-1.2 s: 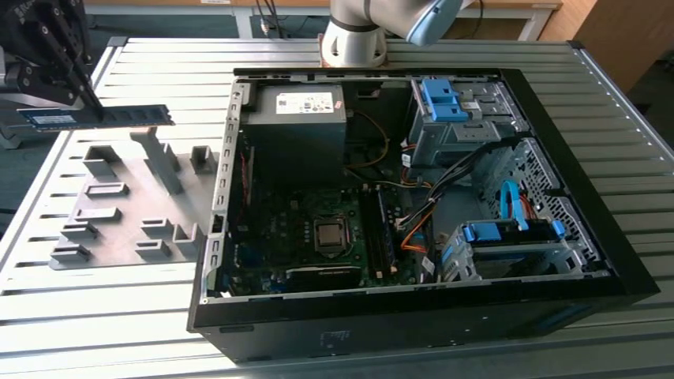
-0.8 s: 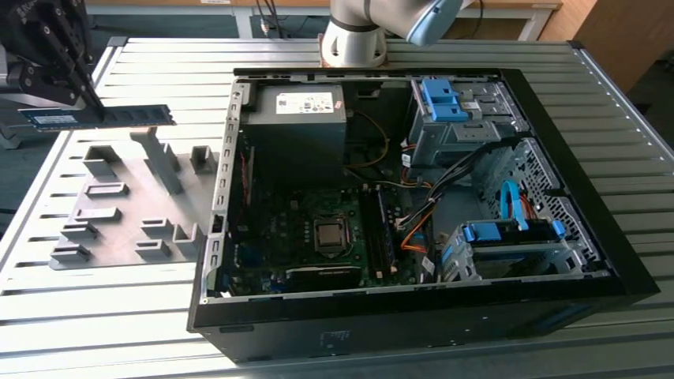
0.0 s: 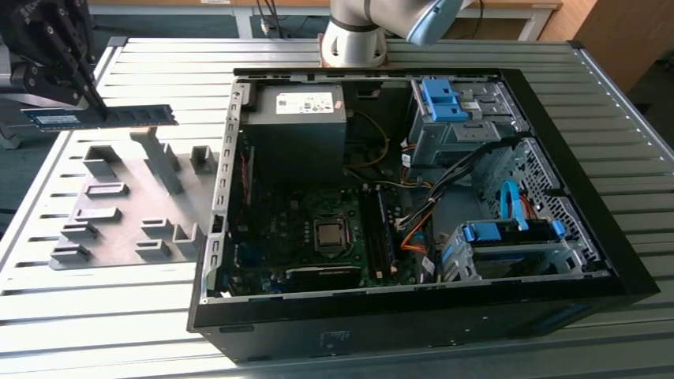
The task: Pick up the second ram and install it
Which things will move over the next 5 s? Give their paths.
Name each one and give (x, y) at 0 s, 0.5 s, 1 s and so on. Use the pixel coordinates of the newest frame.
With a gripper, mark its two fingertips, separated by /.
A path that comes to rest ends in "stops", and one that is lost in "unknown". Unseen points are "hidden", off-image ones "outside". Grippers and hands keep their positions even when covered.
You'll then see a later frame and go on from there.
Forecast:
RAM stick with white label: (101, 117) (102, 117) (103, 117) (105, 117) (107, 117) (108, 117) (110, 117) (113, 117) stops
gripper: (108, 134)/(107, 137) (109, 134)/(108, 137) (110, 134)/(109, 137) (112, 134)/(111, 137) (113, 134)/(112, 137) (114, 134)/(113, 137) (115, 134)/(114, 137) (119, 134)/(118, 137) (120, 134)/(119, 136) stops

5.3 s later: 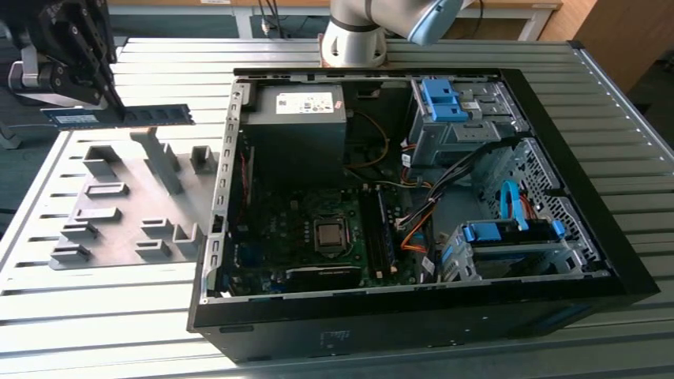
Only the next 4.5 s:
RAM stick with white label: (119, 117) (122, 116) (126, 116) (129, 116) (132, 116) (135, 116) (137, 116) (139, 116) stops
gripper: (125, 133)/(124, 136) (126, 134)/(125, 136) (129, 133)/(129, 136) (134, 133)/(133, 136) (137, 133)/(136, 136) (139, 133)/(138, 136) (141, 133)/(140, 136) (143, 133)/(142, 136) stops

